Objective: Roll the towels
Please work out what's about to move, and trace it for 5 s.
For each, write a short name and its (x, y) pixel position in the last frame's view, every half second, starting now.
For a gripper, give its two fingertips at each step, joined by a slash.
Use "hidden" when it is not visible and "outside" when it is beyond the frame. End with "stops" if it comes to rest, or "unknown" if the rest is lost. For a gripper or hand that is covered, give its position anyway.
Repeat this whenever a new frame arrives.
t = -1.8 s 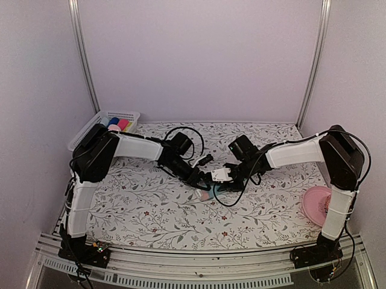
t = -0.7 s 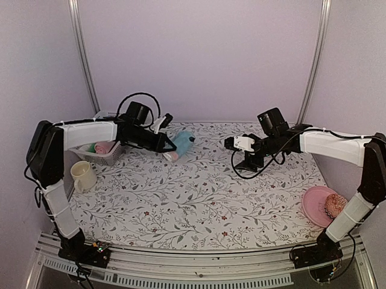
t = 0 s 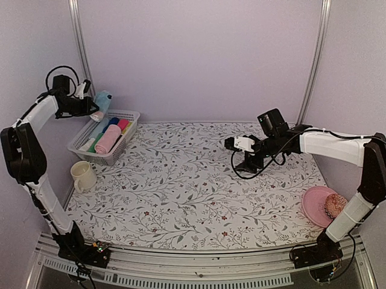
light blue rolled towel: (101, 106) (100, 126) (99, 131) (98, 131) (98, 133) (97, 135) stops
robot's left gripper: (97, 109)/(98, 109) (96, 134)/(97, 134) (96, 134)/(97, 133) (93, 135)/(94, 134) (93, 136)/(94, 136) (95, 142)/(96, 141) (90, 146)/(95, 141) (85, 138)/(92, 134) (90, 123)/(98, 121) (98, 128)/(104, 127) (97, 131)/(104, 130)
robot's right gripper: (235, 170)/(236, 151) (233, 176)/(233, 158) (233, 182)/(232, 165) stops

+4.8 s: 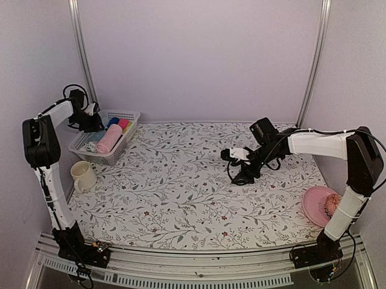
robot's left gripper: (98, 130)/(104, 129) (97, 134)/(104, 132) (98, 126)/(105, 125) (99, 131)/(106, 130) (99, 134)/(106, 133) (95, 138)/(103, 137) (94, 140)/(103, 139) (97, 141)/(100, 140) (100, 139)/(103, 139) (101, 140)/(106, 139) (94, 135)/(110, 133)

